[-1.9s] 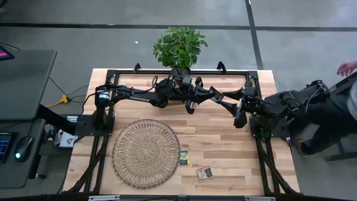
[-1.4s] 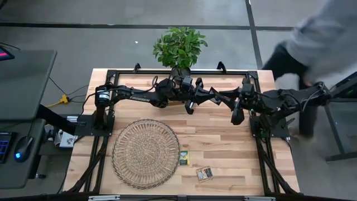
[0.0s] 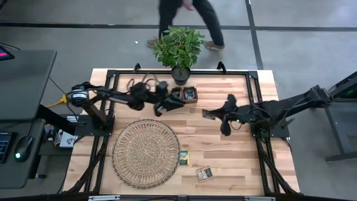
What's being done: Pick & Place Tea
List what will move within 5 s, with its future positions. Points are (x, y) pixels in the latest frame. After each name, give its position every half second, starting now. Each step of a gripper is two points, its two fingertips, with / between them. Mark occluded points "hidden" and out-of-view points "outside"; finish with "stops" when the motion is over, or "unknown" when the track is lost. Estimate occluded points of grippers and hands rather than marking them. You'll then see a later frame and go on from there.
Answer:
dark blue tea packet: (209, 114) (197, 103) (190, 95) stops
robot's left gripper: (188, 102)/(186, 104) (168, 106)/(166, 107) (166, 110)/(164, 111) (166, 112)/(164, 113) (167, 113)/(165, 114) (168, 114)/(167, 115) (172, 127)/(171, 128) (181, 140)/(180, 142) (190, 163)/(190, 163) (202, 176)/(202, 176) (201, 176)/(201, 176)
robot's right gripper: (211, 112)/(211, 112) (199, 102)/(199, 102) (189, 93)/(189, 93) (189, 90)/(189, 90) (190, 91)/(190, 90) (190, 92)/(192, 88) (201, 104)/(201, 102) (211, 125)/(211, 125) (217, 146)/(217, 146) (224, 155)/(224, 155) (223, 165)/(224, 163)

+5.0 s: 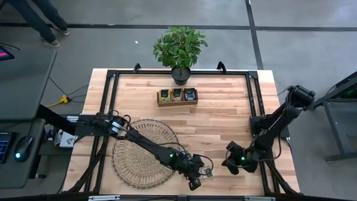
pinkish brown tea packet: (204, 174) (204, 174) (204, 174) (205, 174) (207, 173) (208, 170) (210, 166) (210, 162) (211, 158) (211, 154) (200, 129)
robot's left gripper: (201, 176)/(201, 176) (202, 174)/(202, 174) (199, 175)/(199, 175) (199, 173)/(199, 173) (200, 172)/(200, 172) (205, 166)/(205, 166) (205, 165)/(205, 165) (203, 168)/(203, 168) (203, 160)/(203, 160) (193, 148)/(193, 148) (176, 139)/(176, 139)
robot's right gripper: (223, 165)/(224, 163) (219, 170)/(221, 168) (218, 171)/(221, 169) (216, 169)/(219, 167) (214, 169)/(217, 166) (214, 168)/(217, 166) (213, 167)/(215, 166) (214, 167)/(214, 167) (215, 164)/(215, 164) (215, 157)/(215, 157) (206, 132)/(206, 132)

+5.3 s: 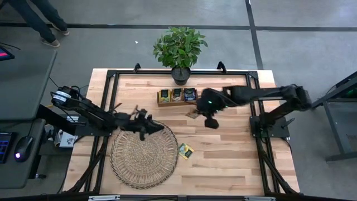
pinkish brown tea packet: (194, 114) (181, 104) (176, 97) stops
robot's left gripper: (166, 129)/(166, 129) (162, 130)/(162, 130) (162, 130)/(162, 130) (161, 130)/(161, 130) (161, 132)/(161, 132) (163, 135)/(163, 135) (165, 141)/(165, 141) (163, 142)/(163, 142) (159, 146)/(159, 146) (164, 147)/(164, 147) (174, 153)/(174, 153)
robot's right gripper: (199, 116)/(199, 116) (185, 105)/(185, 105) (182, 95)/(182, 95) (183, 94)/(183, 94) (183, 94)/(183, 92) (187, 102)/(187, 99) (187, 115)/(187, 114) (189, 133)/(189, 133) (184, 158)/(184, 158) (188, 179)/(188, 179) (199, 191)/(199, 191)

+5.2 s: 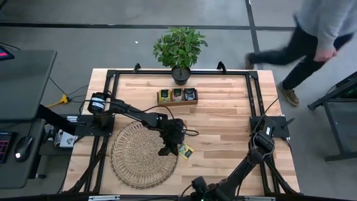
yellow-green tea packet: (186, 151) (186, 151) (186, 151) (188, 146) (191, 138) (193, 134) (192, 135) (192, 136) (192, 136) (192, 135) (194, 133)
robot's left gripper: (178, 155)/(178, 155) (183, 150)/(183, 150) (182, 147)/(182, 147) (185, 142)/(185, 142) (188, 131)/(188, 131) (186, 132)/(186, 132) (185, 133)/(185, 133) (185, 134)/(185, 134) (185, 134)/(185, 134) (186, 133)/(186, 133) (187, 129)/(187, 129)
robot's right gripper: (193, 196)/(193, 196) (180, 197)/(180, 197) (178, 175)/(178, 175) (189, 154)/(189, 154) (209, 151)/(209, 151) (202, 159)/(202, 159) (214, 146)/(214, 146) (207, 135)/(208, 135) (197, 136)/(201, 137) (194, 138)/(198, 139) (195, 139)/(197, 139)

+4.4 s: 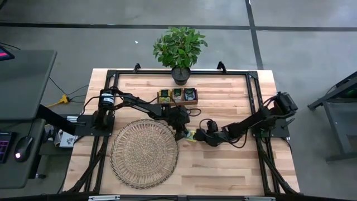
yellow-green tea packet: (192, 136) (193, 133) (194, 133) (192, 138) (196, 141) (204, 135) (210, 131) (212, 131) (210, 129) stops
robot's left gripper: (185, 134)/(185, 134) (187, 129)/(187, 129) (187, 130)/(187, 130) (184, 136)/(184, 136) (185, 135)/(185, 135) (192, 134)/(192, 135) (209, 124)/(207, 129) (210, 120)/(209, 127) (213, 122)/(211, 130) (213, 124)/(212, 128) (212, 126)/(212, 126)
robot's right gripper: (194, 138)/(198, 139) (195, 139)/(197, 140) (196, 139)/(197, 139) (198, 142)/(198, 142) (201, 148)/(201, 148) (211, 137)/(211, 137) (219, 134)/(219, 134) (221, 133)/(221, 133) (219, 130)/(219, 130) stops

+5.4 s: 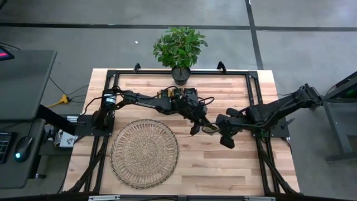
yellow-green tea packet: (210, 129) (211, 123) (206, 116) (195, 110) (184, 105) (174, 101) (168, 97) stops
robot's left gripper: (212, 125)/(212, 125) (212, 120)/(212, 120) (208, 112)/(208, 112) (192, 109)/(192, 109) (188, 105)/(188, 105) (170, 97)/(170, 97) (165, 90)/(165, 90) (164, 93)/(164, 93) (164, 94)/(164, 94) (163, 90)/(165, 93) (160, 93)/(160, 93)
robot's right gripper: (219, 133)/(220, 130) (230, 125)/(232, 120) (236, 123)/(238, 118) (236, 120)/(238, 115) (235, 119)/(238, 114) (234, 118)/(237, 114) (232, 118)/(235, 114) (232, 119)/(235, 114) (232, 120)/(235, 116) (232, 120)/(235, 116) (237, 109)/(239, 107)

